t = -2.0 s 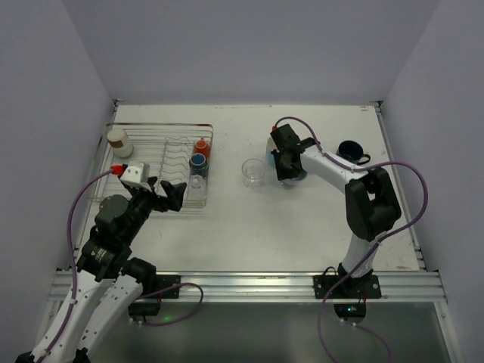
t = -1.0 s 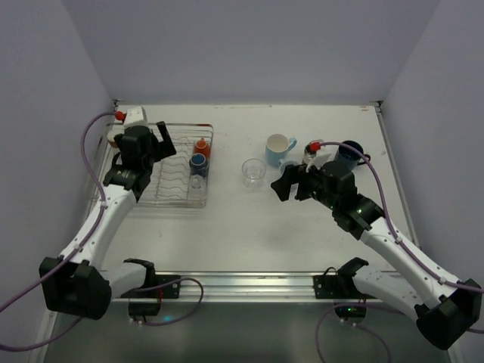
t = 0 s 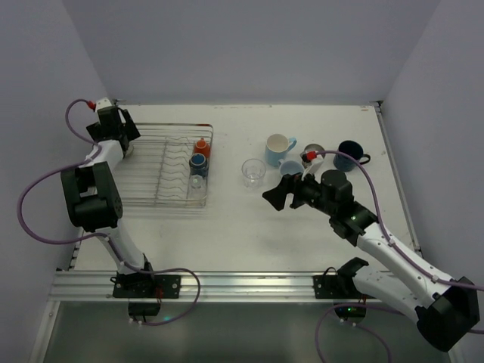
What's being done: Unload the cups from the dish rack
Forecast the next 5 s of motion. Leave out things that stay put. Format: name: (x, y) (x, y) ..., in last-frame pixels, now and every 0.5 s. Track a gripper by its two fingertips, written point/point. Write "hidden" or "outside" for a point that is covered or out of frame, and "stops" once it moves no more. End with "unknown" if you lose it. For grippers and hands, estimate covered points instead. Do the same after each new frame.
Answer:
white tumbler with brown band: (123, 146) (125, 145) (134, 149) (156, 150) (197, 163) (215, 165) (247, 157) (307, 132) (312, 143) (315, 149) (315, 150)
robot's left gripper: (108, 143)/(130, 132) (113, 138)/(129, 131) (119, 152)/(134, 143) (144, 143)/(159, 136) (187, 163)/(193, 160) (201, 166)/(204, 166) (189, 163)/(204, 167) (185, 187)/(206, 197) (192, 192)/(211, 204) stops
robot's right gripper: (263, 194)/(281, 186) (261, 196)/(279, 188) (257, 199)/(273, 190) (238, 191)/(251, 183) (214, 180)/(225, 173) (211, 170)/(215, 168) (241, 163)/(242, 163) (303, 129)/(304, 129) (305, 140)/(306, 140) (309, 144)/(310, 143) (308, 147)/(309, 147)

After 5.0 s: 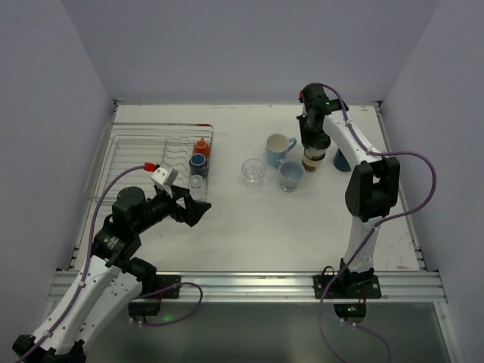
small clear glass: (197, 185) (197, 185) hidden hidden hidden (195, 176) (206, 174) (225, 179) (233, 181) (259, 187) (266, 204)
robot's left gripper: (191, 191)/(211, 204) (189, 190)/(210, 201) (182, 177)/(207, 178) (183, 178)/(204, 178) (189, 180)/(204, 180) (185, 171)/(199, 170) (199, 166)/(209, 166) (215, 174)/(220, 175) (219, 178)/(226, 181) (182, 170)/(206, 177) (166, 185)/(193, 189)
robot's right gripper: (308, 147)/(309, 147) (303, 149)/(313, 148) (296, 139)/(312, 138) (287, 178)/(292, 177) (284, 175)/(290, 174) (268, 176)/(282, 173) (239, 189)/(246, 183) (234, 194)/(236, 189) (231, 188)/(231, 188) (259, 192)/(259, 192) (260, 211)/(260, 211)

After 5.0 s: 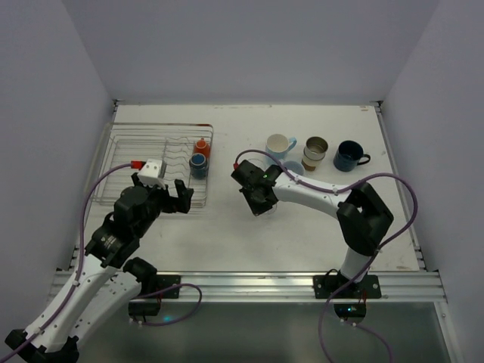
small dark blue mug: (198, 165) (198, 165) (198, 165) (198, 165) (198, 165) (199, 166) (199, 167) (195, 166) (185, 164) (187, 164) (197, 169)
robot's left gripper: (166, 185)/(193, 189) (169, 184)/(196, 188) (185, 174)/(210, 175) (184, 163)/(206, 161) (187, 158)/(208, 156) (191, 157)/(206, 155) (190, 158)/(205, 157) (184, 155)/(198, 152) (172, 155)/(187, 151) (172, 153)/(186, 149) (183, 159)/(194, 155)
robot's right gripper: (260, 212)/(260, 212) (252, 213)/(265, 207) (264, 197)/(275, 192) (271, 209)/(280, 205) (268, 211)/(276, 207) (266, 212)/(275, 207) (264, 212)/(272, 208) (237, 199)/(247, 194) (205, 182)/(219, 178) (198, 171)/(209, 171) (198, 168)/(206, 167)

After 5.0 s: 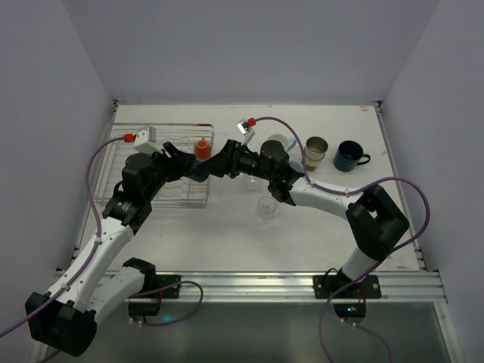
small dark blue mug: (197, 169) (200, 168) (209, 166) (230, 171) (269, 188) (300, 212) stops
robot's left gripper: (182, 159)/(194, 155) (184, 156)/(196, 153) (198, 158)/(207, 155) (201, 166)/(214, 163) (181, 172)/(203, 176) (176, 184)/(201, 190) (176, 186)/(200, 191) (183, 163)/(200, 161) (194, 138)/(210, 136) (194, 142)/(207, 140) (194, 137)/(209, 135)
robot's right gripper: (198, 167)/(206, 167) (207, 172)/(215, 172) (206, 175)/(210, 174) (216, 177)/(216, 176) (268, 187)/(270, 187) (291, 212)/(294, 212) (280, 210)/(294, 208) (285, 195)/(289, 194) (283, 200)/(286, 200) (282, 200)/(285, 199) (279, 202)/(282, 202)

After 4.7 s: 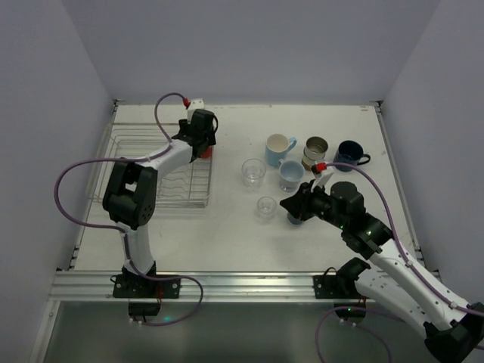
robot's left gripper: (193, 139)/(208, 137) (199, 138)/(208, 136) (196, 142)/(205, 141) (189, 147)/(210, 144) (194, 150)/(209, 148) (197, 148)/(212, 146) (200, 147)/(212, 145) (195, 143)/(207, 141) (187, 145)/(200, 142) (186, 150)/(196, 146) (198, 152)/(205, 148)
robot's right gripper: (281, 201)/(283, 201) (278, 203)/(280, 202) (276, 197)/(278, 196) (275, 198)/(277, 198) (273, 200)/(275, 199) (271, 202)/(273, 201) (269, 203)/(272, 202) (264, 200)/(266, 199) (231, 176)/(241, 175) (212, 164)/(222, 167) (204, 162)/(209, 163)

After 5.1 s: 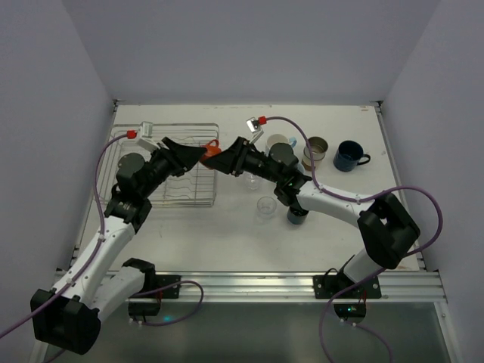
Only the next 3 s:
small orange cup: (211, 154) (240, 160) (278, 172) (328, 194) (327, 199) stops
robot's left gripper: (199, 152)/(205, 149) (189, 151)/(203, 148) (173, 177)/(195, 187) (182, 192)/(202, 205) (182, 192)/(202, 206) (183, 192)/(203, 205) (174, 187)/(197, 196)
robot's right gripper: (204, 161)/(207, 161) (211, 167)/(212, 167) (305, 164)/(306, 164) (320, 193)/(321, 193) (315, 201)/(320, 202) (309, 184)/(332, 191) (331, 173)/(356, 177)

